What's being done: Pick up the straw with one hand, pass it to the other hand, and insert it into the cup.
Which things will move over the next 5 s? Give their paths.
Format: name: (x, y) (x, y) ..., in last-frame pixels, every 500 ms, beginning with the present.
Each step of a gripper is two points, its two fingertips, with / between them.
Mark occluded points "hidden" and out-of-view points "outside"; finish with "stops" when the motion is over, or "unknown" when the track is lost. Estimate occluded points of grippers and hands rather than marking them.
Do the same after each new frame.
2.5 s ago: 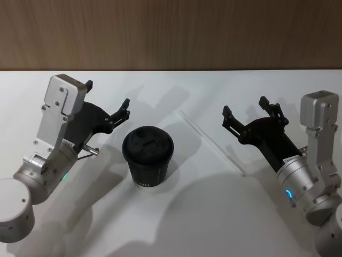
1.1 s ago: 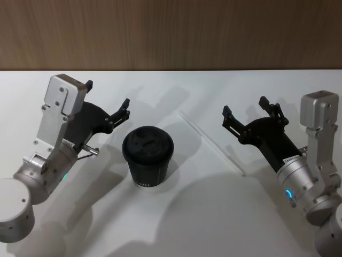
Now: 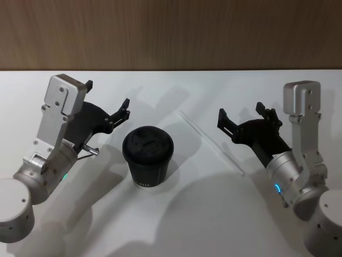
robot's right gripper: (222, 112)/(259, 105) (213, 121)/(248, 109) (216, 136)/(248, 119) (214, 150)/(243, 131) (210, 152)/(237, 135) (208, 151)/(234, 135) (209, 151)/(234, 134) (210, 153)/(235, 136) (211, 152)/(230, 139) (218, 150)/(226, 144) (220, 151)/(221, 150)

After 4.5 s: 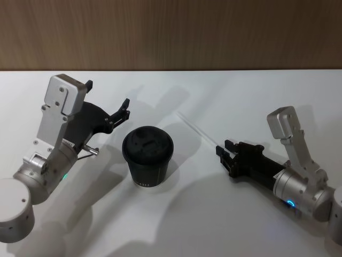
translucent white straw: (212, 141) (212, 142) (213, 133) (217, 95) (212, 51) (190, 23) (167, 22) (153, 29) (147, 32) stops
robot's left gripper: (91, 82)/(126, 101) (91, 82)/(126, 101) (91, 82)/(126, 101) (91, 82)/(126, 101) (91, 82)/(126, 101) (91, 82)/(126, 101) (91, 82)/(126, 101) (91, 82)/(126, 101) (91, 71)/(127, 89) (87, 52)/(121, 67) (89, 39)/(117, 49)
robot's right gripper: (218, 150)/(226, 144) (220, 151)/(221, 150) (222, 141)/(222, 141) (228, 106)/(229, 106) (224, 64)/(225, 63) (203, 39)/(204, 38) (182, 39)/(184, 38) (170, 48)/(171, 47) (166, 51)/(167, 50) stops

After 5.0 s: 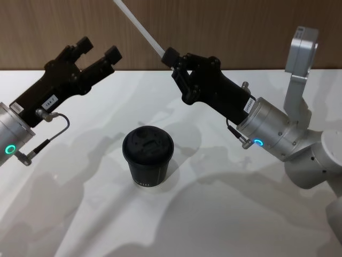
translucent white straw: (144, 33) (144, 33) (144, 33) (144, 33) (144, 33) (144, 33) (141, 33) (140, 33) (139, 33) (133, 31) (126, 34)
robot's left gripper: (89, 39)/(117, 49) (107, 38)/(124, 41) (126, 31)/(134, 28) (134, 21)/(140, 14) (140, 15)/(145, 6) (141, 9)/(145, 5) (137, 9)/(138, 9) (135, 9)/(136, 9) (136, 9)/(136, 8) (134, 5)/(134, 5) (122, 6)/(123, 7)
robot's right gripper: (165, 52)/(166, 51) (165, 52)/(166, 51) (165, 52)/(166, 51) (165, 52)/(166, 51) (165, 52)/(166, 51) (165, 52)/(166, 51) (165, 52)/(166, 51) (164, 53)/(166, 50) (156, 56)/(168, 43) (150, 63)/(174, 38) (150, 64)/(175, 38)

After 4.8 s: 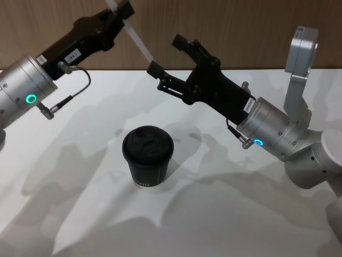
translucent white straw: (130, 30) (120, 40) (117, 48) (119, 54) (120, 61) (120, 67) (119, 69) (119, 73) (123, 80) (131, 104) (136, 122)
robot's left gripper: (127, 4)/(128, 5) (117, 14)/(118, 15) (121, 28)/(122, 29) (126, 39)/(127, 40) (128, 47)/(128, 48) (127, 48)/(127, 49) (124, 49)/(125, 50) (126, 55)/(127, 56) (128, 61)/(129, 62) (133, 69)/(133, 69) (134, 72)/(142, 78)

